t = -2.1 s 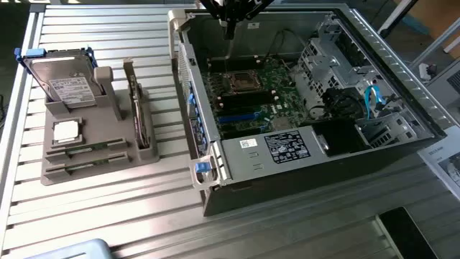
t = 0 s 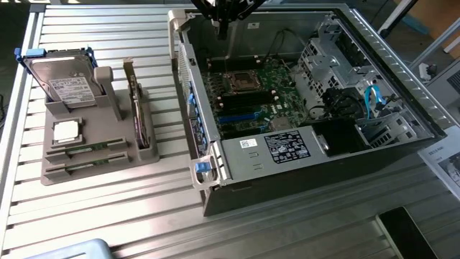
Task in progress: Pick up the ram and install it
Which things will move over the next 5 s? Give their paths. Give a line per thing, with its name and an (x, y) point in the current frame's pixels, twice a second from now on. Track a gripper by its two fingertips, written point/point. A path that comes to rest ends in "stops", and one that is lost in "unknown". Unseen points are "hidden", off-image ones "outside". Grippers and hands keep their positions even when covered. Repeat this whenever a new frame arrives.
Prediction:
black robot gripper: (220, 39)/(224, 39) (214, 39)/(218, 39) (206, 40)/(211, 40) (200, 40)/(204, 40) (190, 41)/(195, 41) (180, 41)/(185, 41) (172, 42)/(176, 42) (164, 42)/(169, 42) (158, 42)/(162, 42) (149, 43)/(154, 43) (142, 43)/(147, 43)

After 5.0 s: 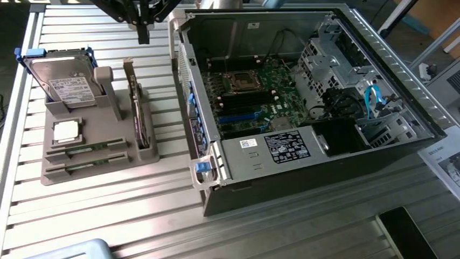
black robot gripper: (142, 43)/(147, 43) (131, 44)/(136, 44) (120, 45)/(125, 45) (111, 45)/(116, 45) (101, 46)/(106, 46) (92, 46)/(98, 46) (89, 46)/(94, 46) (85, 47)/(91, 47) (81, 47)/(87, 47) (75, 47)/(80, 47) (69, 47)/(75, 47)

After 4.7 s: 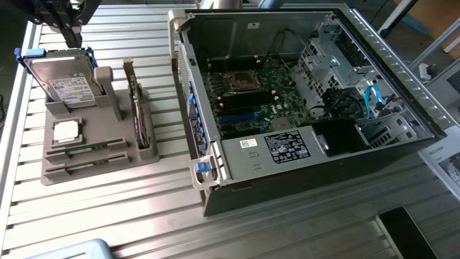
black robot gripper: (72, 47)/(78, 47) (67, 47)/(73, 47) (66, 47)/(73, 47) (66, 47)/(73, 47) (67, 47)/(73, 47) (67, 47)/(73, 47) (67, 47)/(73, 47) (66, 50)/(72, 50) (66, 52)/(72, 52) (65, 55)/(71, 55) (64, 58)/(71, 58)

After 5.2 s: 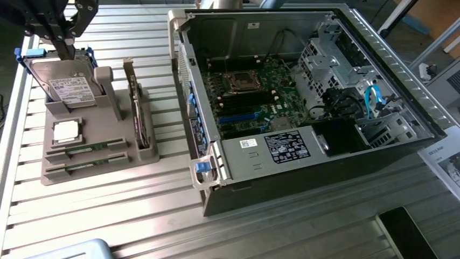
black robot gripper: (64, 59)/(70, 59) (64, 63)/(70, 63) (63, 67)/(70, 66) stops

